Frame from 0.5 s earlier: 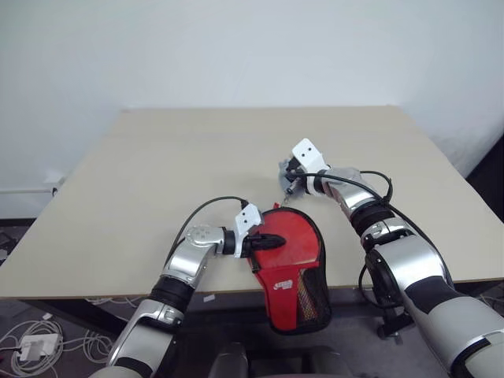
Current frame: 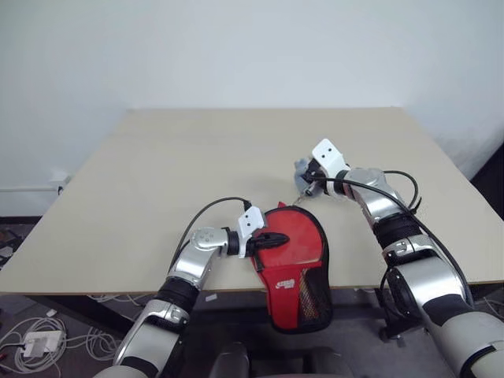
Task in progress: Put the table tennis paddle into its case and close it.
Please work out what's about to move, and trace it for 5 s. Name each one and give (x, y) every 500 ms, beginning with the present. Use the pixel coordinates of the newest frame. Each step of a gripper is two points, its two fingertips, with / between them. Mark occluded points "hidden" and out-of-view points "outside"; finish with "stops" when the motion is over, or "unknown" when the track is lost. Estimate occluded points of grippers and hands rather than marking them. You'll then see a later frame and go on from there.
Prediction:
red paddle case: (294, 266) (294, 267) (294, 267) (294, 267) (293, 269) (292, 272) (291, 275) stops
blue plush keychain: (309, 177) (324, 195) (339, 214) (346, 236) (351, 258) (350, 269) (348, 276) (348, 264) (349, 261) (348, 264) (345, 275)
right gripper: (302, 176)/(306, 170) (317, 194)/(322, 188) (332, 211)/(338, 205) (339, 234)/(344, 226) (344, 259)/(349, 249) (345, 272)/(349, 261) (344, 282)/(348, 271) (338, 267)/(340, 248) (348, 240)/(354, 217) (347, 248)/(354, 225) (341, 265)/(346, 241)

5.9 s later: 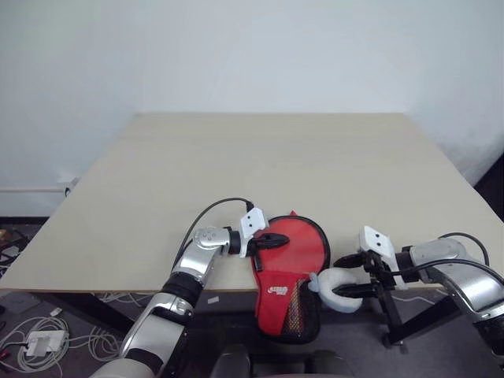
red paddle case: (291, 276) (291, 276) (291, 276) (291, 276) (291, 276) (290, 275) (289, 274) (289, 274) (288, 264) (297, 226) (306, 210)
blue plush keychain: (338, 289) (340, 291) (343, 310) (347, 335) (349, 356) hidden hidden (331, 332) (332, 334) (329, 289) (331, 243)
left gripper: (290, 239)/(286, 243) (290, 239)/(286, 243) (290, 239)/(286, 242) (290, 238)/(285, 240) (290, 237)/(284, 237) (288, 235)/(281, 233) (281, 229)/(273, 221) (267, 213)/(250, 198) (255, 207)/(232, 191) (251, 212)/(227, 197) (249, 215)/(225, 201)
right gripper: (332, 291)/(332, 265) (334, 287)/(337, 272) (341, 310)/(342, 296) (348, 340)/(346, 325) (353, 367)/(349, 350) (350, 316)/(334, 291) (319, 256)/(320, 233) (298, 227)/(312, 213) (303, 218)/(312, 213) (321, 191)/(326, 186) (332, 182)/(337, 176)

